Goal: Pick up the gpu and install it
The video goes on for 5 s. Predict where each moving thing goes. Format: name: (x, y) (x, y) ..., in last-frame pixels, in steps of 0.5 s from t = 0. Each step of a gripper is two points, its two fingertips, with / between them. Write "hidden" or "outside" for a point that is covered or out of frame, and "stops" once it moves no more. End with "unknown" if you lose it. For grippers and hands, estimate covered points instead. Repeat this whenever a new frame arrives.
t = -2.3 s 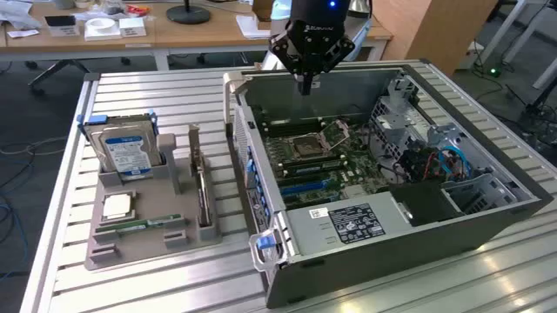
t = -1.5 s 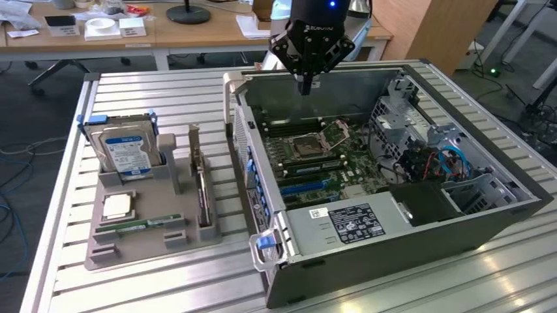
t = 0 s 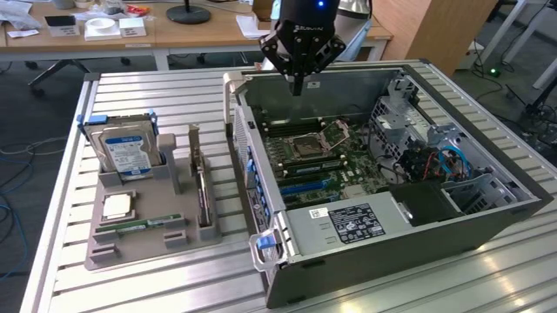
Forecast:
gripper: (295, 94)/(295, 94) (288, 94)/(288, 94) (281, 95)/(281, 95) (274, 96)/(273, 96) (266, 96)/(265, 96) (258, 97)/(257, 97) (250, 98)/(250, 98) (243, 99)/(243, 99) (238, 99)/(237, 99) (232, 100)/(232, 100) (225, 100)/(225, 101)

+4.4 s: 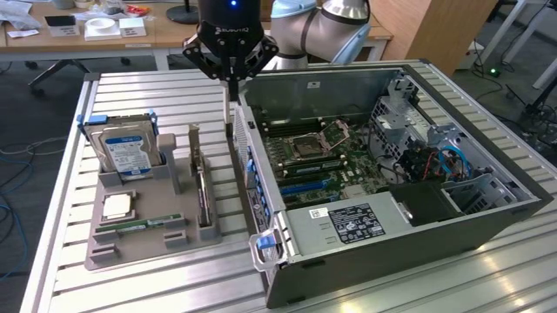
gripper: (233, 100)/(233, 100) (227, 100)/(226, 100) (222, 101)/(221, 101) (220, 101)/(220, 101) (220, 101)/(220, 101) (218, 101)/(217, 101) (217, 102)/(217, 102) (217, 102)/(216, 102) (212, 102)/(212, 102) (205, 103)/(204, 103) (203, 104)/(202, 104)

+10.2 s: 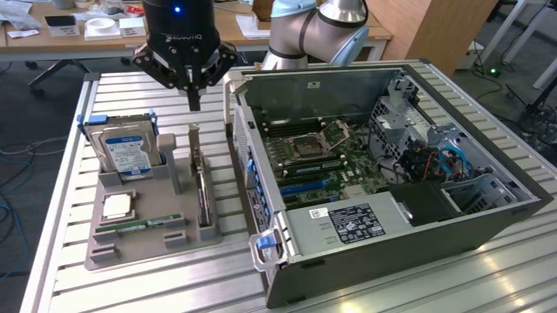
gripper: (196, 109)/(195, 109) (196, 113)/(196, 113) (196, 115)/(196, 115) (194, 117)/(193, 117) (190, 118)/(189, 118) (188, 119)/(188, 119) (188, 120)/(188, 120) (188, 120)/(188, 120) (188, 120)/(188, 120) (191, 120)/(186, 121) (197, 119)/(179, 121)

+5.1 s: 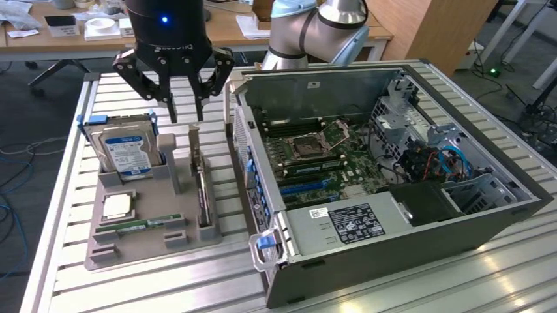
gripper: (198, 119)/(178, 121) (200, 119)/(176, 121) (200, 119)/(176, 121) (200, 121)/(177, 122) (200, 123)/(177, 124) (201, 126)/(178, 128) (201, 131)/(179, 133) (202, 135)/(180, 137) (202, 137)/(180, 139) stops

